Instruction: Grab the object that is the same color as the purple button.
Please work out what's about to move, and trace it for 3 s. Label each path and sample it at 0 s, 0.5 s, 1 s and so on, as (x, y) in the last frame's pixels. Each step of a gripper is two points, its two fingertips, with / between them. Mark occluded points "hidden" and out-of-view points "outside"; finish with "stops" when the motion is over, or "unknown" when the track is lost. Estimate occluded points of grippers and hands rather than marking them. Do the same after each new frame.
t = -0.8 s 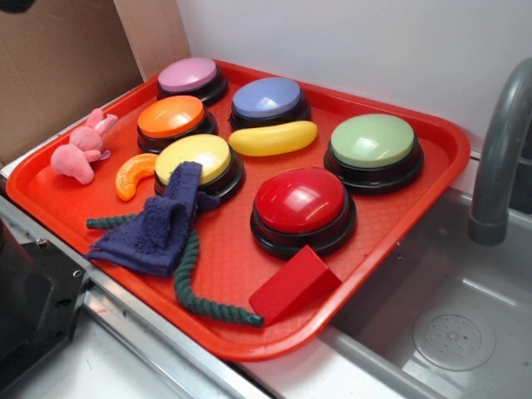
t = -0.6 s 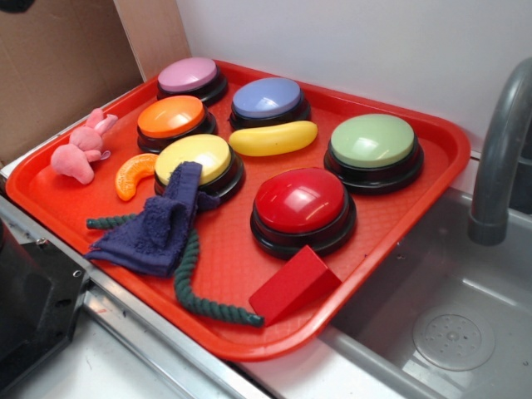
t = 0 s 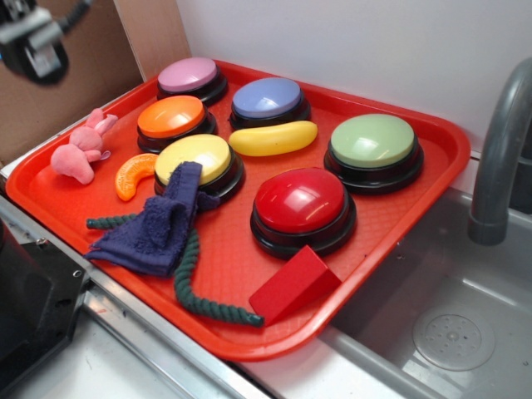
dark purple cloth: (156, 226) (156, 226) (156, 227) (161, 228) (153, 227) (135, 207) (110, 151)
dark green rope: (183, 269) (183, 269) (183, 269) (195, 268) stops
robot's right gripper: (13, 59)/(53, 76) (73, 167)/(116, 187) (114, 227)/(158, 245) (148, 250)/(188, 261) (162, 257)/(188, 265) (137, 238)/(160, 244) (81, 130)/(105, 132)

